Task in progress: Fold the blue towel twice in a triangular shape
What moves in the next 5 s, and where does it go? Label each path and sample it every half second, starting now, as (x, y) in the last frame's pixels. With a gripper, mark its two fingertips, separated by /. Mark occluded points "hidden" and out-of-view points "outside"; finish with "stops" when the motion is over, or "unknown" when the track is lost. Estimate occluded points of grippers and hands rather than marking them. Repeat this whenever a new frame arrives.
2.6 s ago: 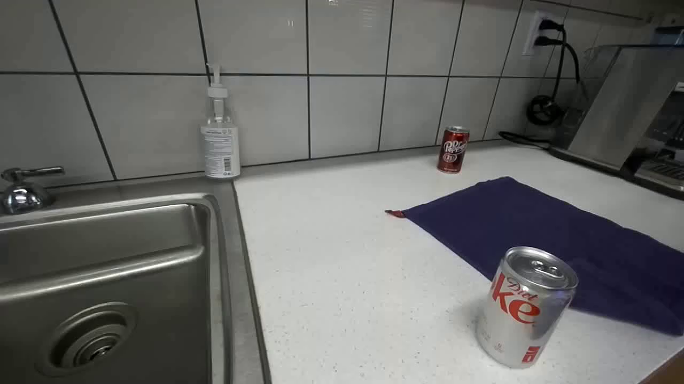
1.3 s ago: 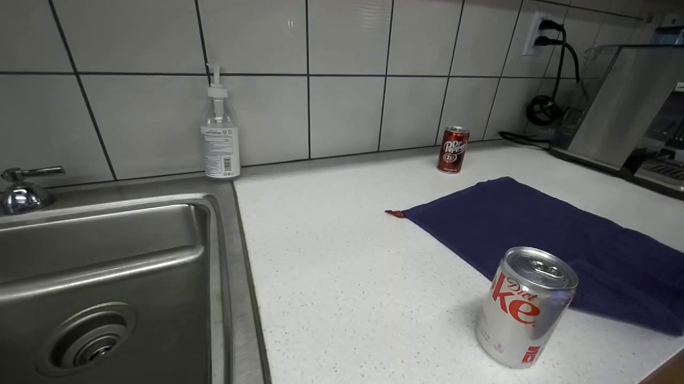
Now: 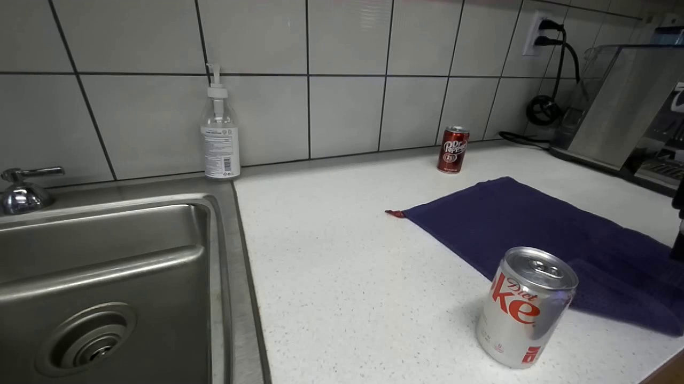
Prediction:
blue towel: (564, 250) (564, 250) (564, 250) (564, 250) (564, 250) (564, 250) (564, 249) (564, 244) (563, 238) (562, 234) (561, 229)
gripper: outside (679, 279)/(645, 275) (648, 287)/(608, 284) (629, 291)/(588, 290) (617, 291)/(582, 291) (605, 299)/(593, 299) (599, 297)/(598, 297) (598, 263)/(597, 263) (608, 232)/(608, 231) (606, 210)/(605, 210) (590, 190)/(589, 190)

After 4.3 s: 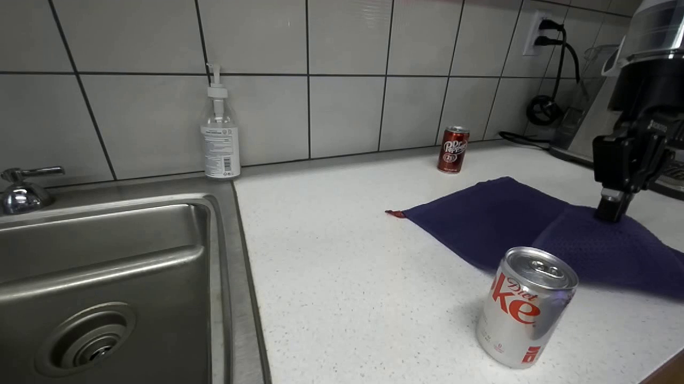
blue towel: (562, 237) (562, 231) (561, 226) (558, 220) (555, 215) (551, 212) (549, 212) (546, 212) stops
gripper: (609, 220)/(608, 220) (599, 198)/(598, 198) (577, 181)/(576, 181) (562, 170)/(562, 170) (554, 162)/(553, 162) (548, 154)/(547, 154) (541, 157)/(540, 157) (536, 162)/(535, 162) (537, 171)/(536, 171) (530, 171)/(529, 171) (537, 172)/(518, 172)

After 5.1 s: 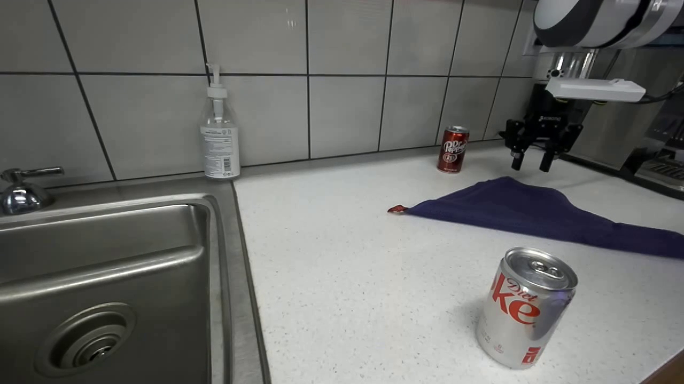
gripper: (543, 170)/(518, 170) (564, 155)/(525, 157) (570, 159)/(534, 162) (571, 159)/(534, 163) (571, 160)/(535, 163) (571, 160)/(535, 163) (571, 160)/(534, 163) (545, 151)/(514, 158) (508, 148)/(482, 156) (492, 150)/(466, 159) (485, 155)/(454, 163)

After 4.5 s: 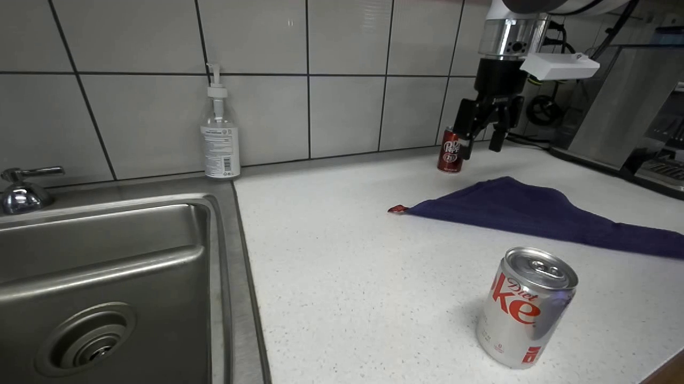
gripper: (492, 150)/(465, 159) (484, 155)/(454, 163) (485, 157)/(454, 165) (491, 167)/(450, 173) (495, 182)/(444, 182) (485, 189)/(429, 183) (476, 198)/(423, 188) (461, 203)/(414, 188) (453, 212)/(409, 196) (451, 215)/(407, 199) (439, 216)/(413, 206)

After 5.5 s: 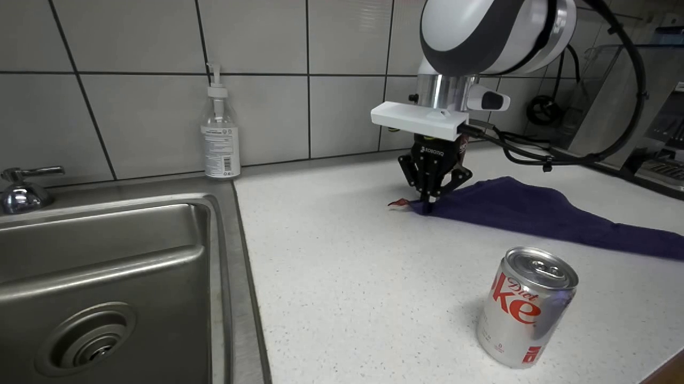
blue towel: (543, 215) (543, 215) (544, 214) (545, 213) (547, 213) (550, 212) (555, 210) (559, 209) (564, 208) (568, 206) (573, 205)
gripper: (426, 213)/(423, 212) (425, 208)/(424, 208) (435, 198)/(434, 198) (448, 191)/(447, 191) (462, 183)/(460, 183) (484, 180)/(483, 180) (504, 171)/(503, 170) (526, 168)/(525, 168) (549, 168)/(547, 168) (573, 163)/(571, 162) (592, 158)/(590, 157)

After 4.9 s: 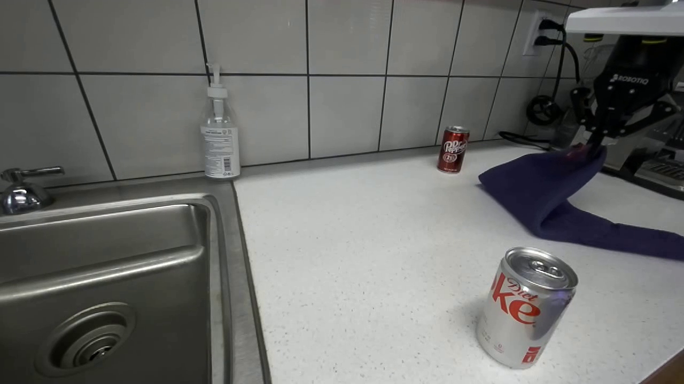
blue towel: (573, 205) (577, 204) (582, 208) (584, 214) (585, 220) stops
gripper: (589, 158)/(588, 158) (606, 160)/(604, 159) (623, 170)/(621, 170) (633, 177)/(631, 176) (647, 185)/(623, 177) (673, 185)/(609, 165) outside/(611, 165) outside/(629, 165) outside/(649, 168) outside/(653, 177) outside/(654, 189)

